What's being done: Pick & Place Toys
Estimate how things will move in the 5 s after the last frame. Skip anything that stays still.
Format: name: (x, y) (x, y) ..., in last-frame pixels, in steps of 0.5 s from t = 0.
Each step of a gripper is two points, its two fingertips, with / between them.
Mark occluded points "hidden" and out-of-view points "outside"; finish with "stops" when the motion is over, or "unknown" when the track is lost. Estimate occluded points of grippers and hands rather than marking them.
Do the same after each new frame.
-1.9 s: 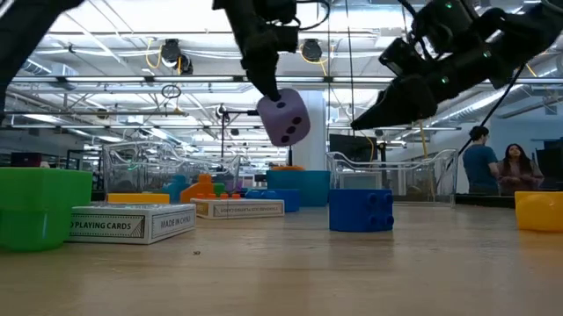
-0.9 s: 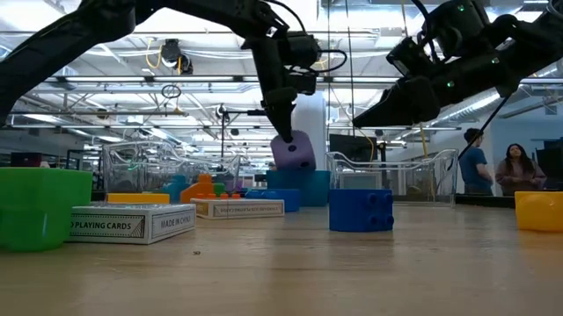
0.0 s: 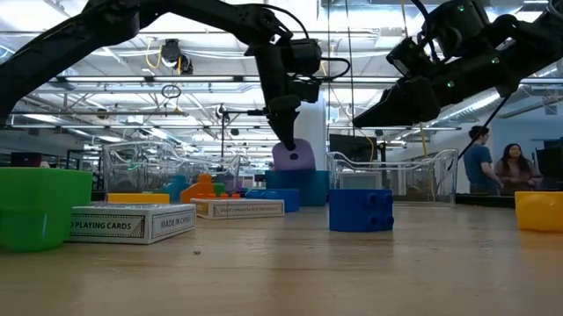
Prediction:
robot's left gripper: (287, 148)/(289, 149) (294, 134)/(297, 134) (294, 62)/(297, 54) (299, 20)/(298, 6) (340, 54)/(339, 45) (319, 39)/(319, 32) (284, 58)/(282, 51) (279, 51)/(280, 44) (279, 52)/(280, 45) (264, 39)/(267, 33) (262, 42)/(265, 37)

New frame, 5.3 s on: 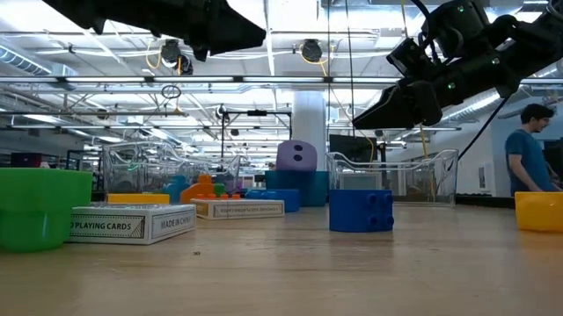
yellow toy block: (543, 212) (543, 212) (543, 212) (543, 212) (543, 212) (544, 212) (545, 212) (534, 211) (506, 210) (495, 209) (483, 208)
robot's left gripper: (263, 40)/(265, 34) (263, 37)/(266, 31) (260, 54)/(266, 43) (260, 55)/(266, 43) (258, 62)/(265, 52) (258, 65)/(265, 55) (257, 70)/(264, 61) stops
robot's right gripper: (355, 125)/(353, 123) (351, 118)/(350, 113) (349, 113)/(349, 112) (355, 88)/(348, 91) (437, 80)/(401, 84) (506, 148)/(454, 145) (555, 181)/(491, 177) outside/(508, 186) (502, 190)/(458, 181) (505, 182)/(458, 174) (509, 198)/(461, 189)

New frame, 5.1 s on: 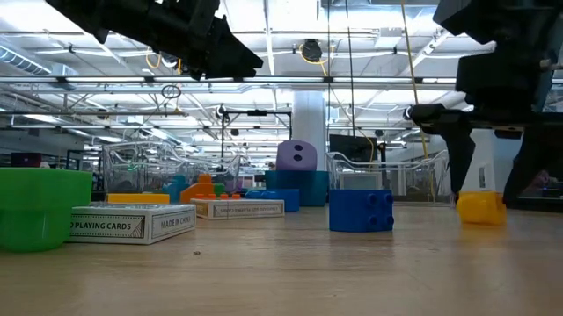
yellow toy block: (481, 208) (473, 207) (467, 206) (460, 206) (452, 206) (444, 205) (441, 205) (440, 205) (415, 193) (365, 150) (348, 101)
robot's left gripper: (256, 72)/(262, 64) (256, 72)/(263, 64) (256, 72)/(263, 64) (256, 72)/(263, 64) (256, 72)/(263, 64) (256, 72)/(263, 64) (256, 72)/(263, 64) (256, 73)/(262, 64) (256, 73)/(262, 65) (263, 60)/(267, 54) (283, 32)/(278, 34)
robot's right gripper: (503, 200)/(457, 191) (489, 199)/(447, 190) (483, 198)/(450, 192) (463, 192)/(439, 187) (449, 185)/(436, 182) (453, 185)/(425, 180) (450, 186)/(419, 182) (457, 209)/(426, 203) (442, 203)/(424, 199) (354, 142)/(347, 141) (351, 80)/(338, 92)

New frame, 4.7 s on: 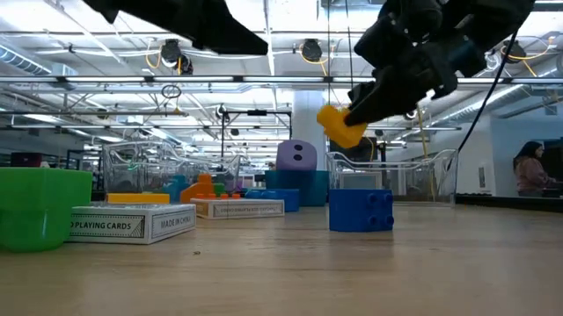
yellow toy block: (342, 126) (352, 85) (357, 74) (344, 64) (326, 54) (309, 43) (259, 78) (210, 114) (177, 147) (169, 177) (169, 189)
robot's left gripper: (268, 50)/(267, 47) (312, 44)/(306, 51) (352, 60)/(343, 67) (351, 61)/(345, 63) (350, 61)/(345, 64) (306, 34)/(300, 33) (226, 40)/(224, 37) (198, 97)/(198, 96) (178, 145)/(178, 144) (171, 166)/(171, 166) (176, 184)/(176, 183)
robot's right gripper: (344, 122)/(336, 126) (354, 66)/(340, 79) (362, 64)/(347, 79) (361, 62)/(346, 77) (363, 55)/(342, 78) (364, 47)/(341, 74) (348, 59)/(331, 83) (345, 83)/(332, 101) (349, 115)/(342, 129) stops

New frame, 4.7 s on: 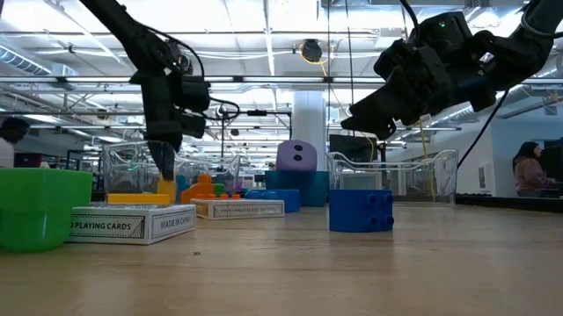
robot's left gripper: (170, 183)/(170, 182) (179, 181)/(179, 181) (177, 181)/(179, 181) (183, 166)/(186, 164) (198, 119)/(199, 115) (190, 55)/(194, 46) (200, 85)/(200, 73) (186, 95)/(181, 86) (49, 115)/(57, 98) outside outside

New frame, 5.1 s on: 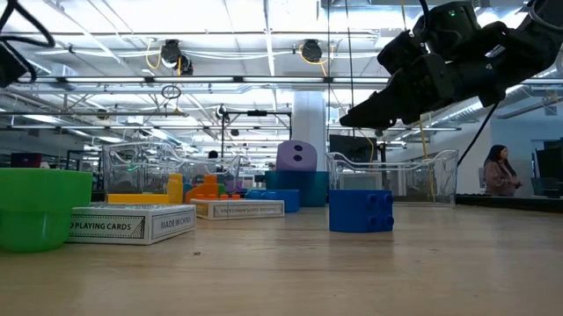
yellow toy block: hidden hidden hidden hidden hidden hidden hidden (173, 61) (223, 79) (266, 68) (293, 66)
robot's left gripper: outside outside outside outside outside outside outside (187, 74)/(187, 69) (234, 92)/(231, 78) (275, 83)/(270, 65) (309, 77)/(304, 60)
robot's right gripper: (347, 114)/(340, 121) (347, 114)/(340, 121) (347, 114)/(340, 121) (347, 114)/(340, 121) (347, 114)/(340, 121) (347, 114)/(340, 121) (347, 114)/(340, 121) (343, 96)/(335, 104) (352, 75)/(334, 72) (344, 53)/(323, 49) (343, 56)/(322, 53)

